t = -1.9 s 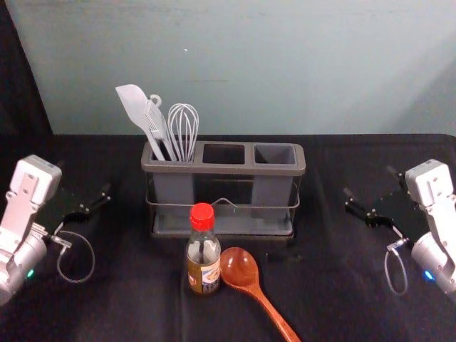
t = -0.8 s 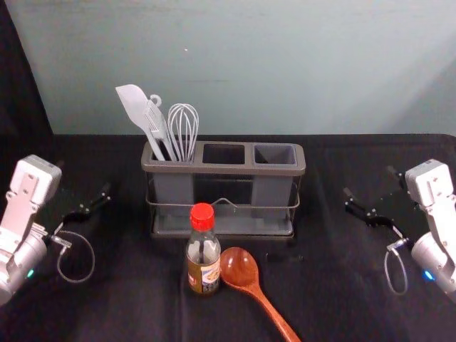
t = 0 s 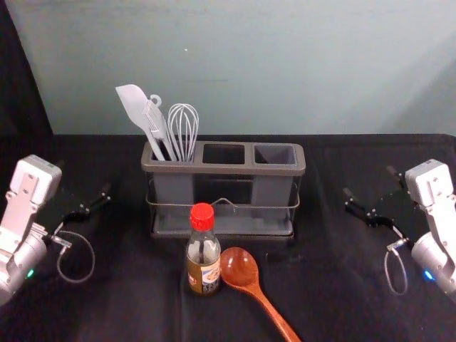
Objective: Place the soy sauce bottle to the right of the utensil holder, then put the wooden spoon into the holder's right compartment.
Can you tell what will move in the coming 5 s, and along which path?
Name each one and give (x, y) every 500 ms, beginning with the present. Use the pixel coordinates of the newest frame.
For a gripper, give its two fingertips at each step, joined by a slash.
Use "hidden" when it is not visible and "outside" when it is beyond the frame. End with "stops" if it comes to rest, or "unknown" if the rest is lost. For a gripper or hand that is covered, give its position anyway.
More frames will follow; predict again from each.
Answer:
robot's right gripper: (346, 192)/(386, 169) (346, 192)/(386, 169) (352, 186)/(394, 164) (348, 191)/(392, 166) (314, 215)/(350, 184) (253, 240)/(280, 201) (211, 241)/(235, 200) (192, 247)/(215, 203) (183, 237)/(206, 194) (179, 235)/(203, 193) (182, 230)/(200, 198)

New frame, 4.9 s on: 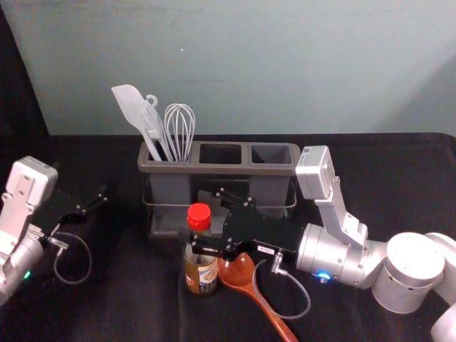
soy sauce bottle with red cap: (200, 251) (201, 248) (201, 244) (255, 248) (310, 241) (352, 217) (361, 194) (346, 188) (331, 186) (323, 185) (322, 183)
robot's right gripper: (181, 232)/(201, 196) (187, 222)/(196, 205) (185, 218)/(195, 201) (216, 218)/(227, 200) (307, 215)/(320, 199) (352, 185)/(366, 173) (360, 160)/(373, 150) (335, 155)/(348, 145) (322, 157)/(334, 147) (314, 154)/(326, 144) (315, 152)/(326, 142)

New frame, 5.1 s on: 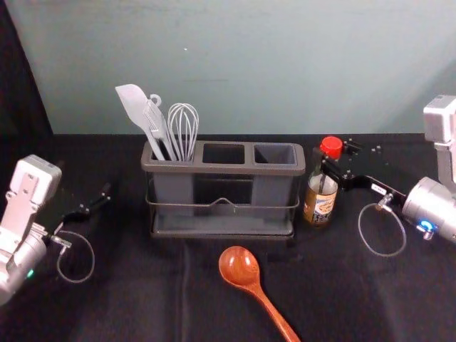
robot's right gripper: (315, 151)/(327, 141) (316, 151)/(328, 142) (311, 154)/(332, 138) (307, 159)/(338, 135) (307, 159)/(338, 135) (319, 146)/(353, 119) (332, 146)/(369, 113) (300, 187)/(331, 144) (256, 257)/(284, 220) (245, 279)/(274, 245) (231, 278)/(259, 246)

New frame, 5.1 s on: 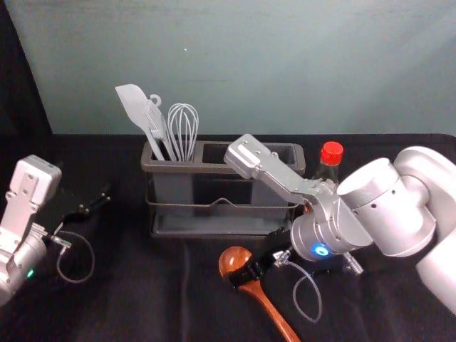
wooden spoon: (255, 289) (255, 289) (252, 289) (252, 289) (252, 289) (252, 289) (253, 287) (254, 270) (259, 239) (272, 186) (287, 116)
robot's right gripper: (227, 280)/(256, 247) (222, 283)/(251, 252) (223, 285)/(251, 254) (219, 284)/(247, 253) (219, 284)/(247, 252) (221, 282)/(245, 254) (221, 281)/(245, 255) (219, 254)/(245, 227) (221, 219)/(249, 189) (237, 168)/(270, 132) (258, 84)/(294, 50)

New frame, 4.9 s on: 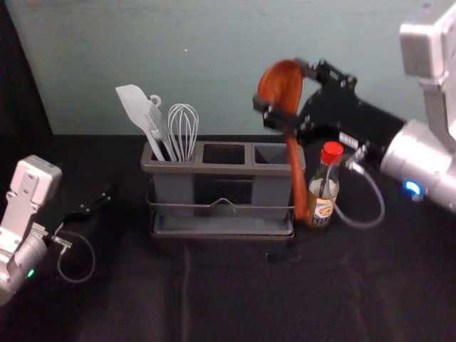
wooden spoon: (288, 126) (284, 76) (279, 77) (274, 79) (272, 92) (271, 112) (276, 127) (276, 140) (275, 145) (273, 150) (271, 152)
robot's right gripper: (256, 97)/(293, 62) (254, 50)/(291, 17) (251, 42)/(287, 11) (242, 47)/(277, 17) (238, 69)/(270, 40) (244, 85)/(277, 57) (256, 103)/(288, 74) (256, 117)/(288, 89) (255, 124)/(286, 98) (253, 132)/(283, 106) (252, 134)/(283, 107)

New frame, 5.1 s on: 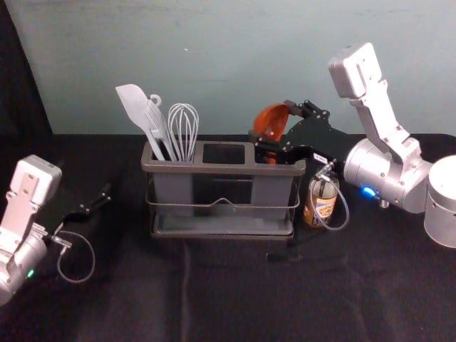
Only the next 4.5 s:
wooden spoon: (271, 152) (259, 151) stops
robot's right gripper: (251, 135)/(284, 106) (250, 136)/(286, 104) (253, 138)/(291, 106) (255, 134)/(297, 98) (265, 141)/(309, 103) (287, 180)/(335, 144) (311, 224)/(360, 201) (320, 233)/(369, 218) stops

